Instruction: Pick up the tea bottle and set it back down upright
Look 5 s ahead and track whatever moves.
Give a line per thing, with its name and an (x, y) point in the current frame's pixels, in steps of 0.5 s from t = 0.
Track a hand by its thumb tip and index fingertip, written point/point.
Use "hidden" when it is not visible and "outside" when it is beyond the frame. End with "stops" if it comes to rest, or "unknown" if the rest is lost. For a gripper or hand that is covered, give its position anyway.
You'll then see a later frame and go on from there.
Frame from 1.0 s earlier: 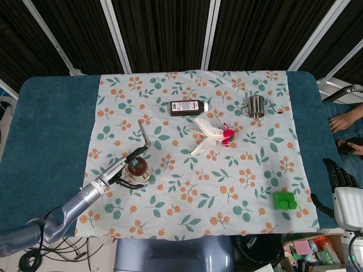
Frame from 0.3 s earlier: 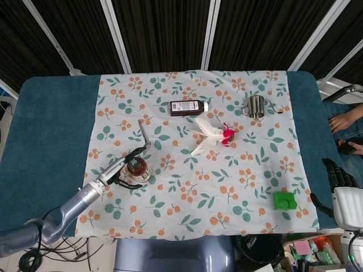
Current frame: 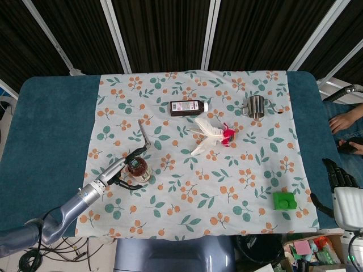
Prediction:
tea bottle with dark green cap: (139, 169) (140, 169) (141, 168) (141, 164) (143, 156) (146, 149) (150, 144) (149, 139) (149, 145) (142, 138) (158, 146)
left robot hand: (142, 186)/(147, 148) (143, 180)/(149, 152) (144, 178)/(151, 157) (145, 174)/(152, 154) (146, 167)/(155, 145) (147, 161)/(157, 137) (151, 152)/(159, 130) (148, 143)/(157, 123) (150, 157)/(160, 135) (140, 148)/(153, 129) (160, 152)/(167, 131)

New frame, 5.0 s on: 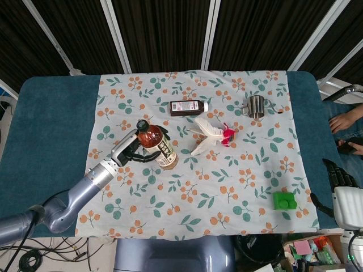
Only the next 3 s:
tea bottle with dark green cap: (158, 146) (156, 165) (157, 168) (155, 169) (152, 170) (145, 166) (144, 165)
left robot hand: (160, 152)/(167, 131) (158, 171)/(167, 152) (160, 177)/(168, 159) (158, 179)/(165, 160) (154, 180)/(160, 152) (130, 180)/(136, 145) (63, 179)/(53, 140)

